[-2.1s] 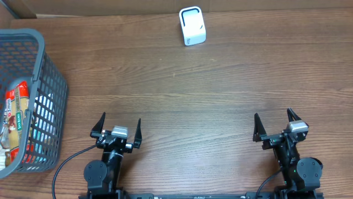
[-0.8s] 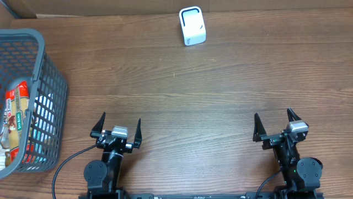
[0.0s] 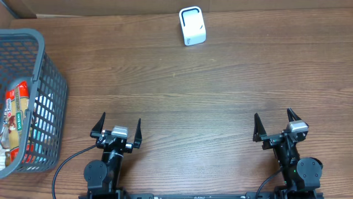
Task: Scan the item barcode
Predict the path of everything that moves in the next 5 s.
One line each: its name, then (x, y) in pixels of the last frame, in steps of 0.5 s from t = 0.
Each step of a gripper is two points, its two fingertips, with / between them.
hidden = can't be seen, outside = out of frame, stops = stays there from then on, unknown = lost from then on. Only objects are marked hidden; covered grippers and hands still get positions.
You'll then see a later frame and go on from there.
left gripper: (104, 112)/(140, 118) (103, 112)/(139, 118) (102, 112)/(138, 118) (105, 113)/(140, 118) (100, 100)/(137, 106) (78, 65)/(113, 68) (52, 25)/(80, 25) outside (3, 84)/(20, 90) (5, 99)/(25, 101) (6, 111)/(26, 111)

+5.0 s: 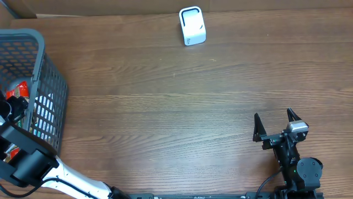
spaghetti packet with red ends: (18, 123) (17, 122) (13, 121) (13, 110) (14, 78) (19, 81) (32, 98) (34, 102) (34, 102) (31, 102) (18, 94)
white tube with gold cap: (43, 114) (43, 114) (45, 113) (48, 112) stops
left gripper: (6, 111)/(26, 111) (7, 115)/(24, 115) (8, 113)/(21, 112) (6, 103)/(19, 100) (4, 72)/(16, 67) (1, 71)/(12, 69) (0, 83)/(11, 88) (13, 98)/(28, 100) (23, 103)/(37, 104) (23, 104)/(36, 103) outside

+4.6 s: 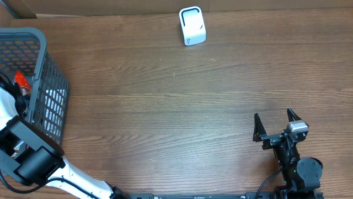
spaghetti packet with red ends: (28, 103) (15, 91) (3, 79) (84, 64) (161, 60) (179, 84) (181, 93) (183, 101) stops
left gripper: (22, 104)/(33, 103) outside outside outside (154, 61)/(170, 63) (174, 82)/(189, 84) (176, 89)/(194, 93) (175, 88)/(201, 94) (64, 64)/(89, 62) (22, 77)/(42, 78) (3, 93)/(20, 96)

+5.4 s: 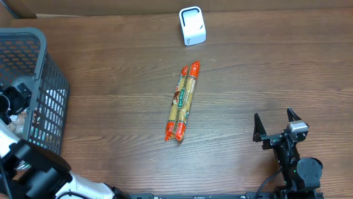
white tube with gold cap: (51, 111) (51, 111) (51, 111) (47, 111) (36, 101) (24, 70) (59, 46) (134, 70) (160, 97) (162, 101) (162, 101)
left gripper: (10, 99)/(28, 99) (23, 107)/(39, 106) (32, 105)/(49, 105) (32, 105)/(46, 105) (26, 95)/(38, 95) (16, 66)/(30, 64) (49, 42)/(66, 41) (125, 62)/(140, 64) (151, 86)/(166, 88) (113, 70)/(134, 69) (46, 66)/(67, 64)

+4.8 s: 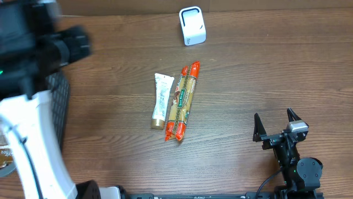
small teal packet: hidden hidden (35, 143) hidden hidden hidden hidden (88, 50) (121, 81) (142, 102) (142, 102)
left gripper: (63, 49)/(87, 45) (25, 86)/(44, 86) (2, 114)/(17, 116) (7, 122)/(21, 124) (13, 131)/(26, 133) (26, 123)/(38, 124) (53, 80)/(65, 81) (80, 47)/(94, 47) (112, 77)/(128, 78) (122, 77)/(143, 78) (102, 36)/(126, 36)

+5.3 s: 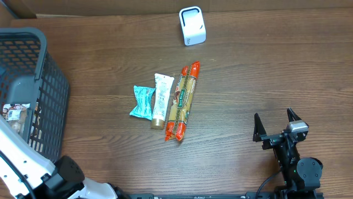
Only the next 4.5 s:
left gripper: outside (11, 101)/(28, 103) (21, 113)/(36, 113) (19, 109)/(33, 109) (17, 102)/(32, 102) (18, 109)/(31, 109) (19, 115)/(32, 115) (20, 116)/(33, 116) stops

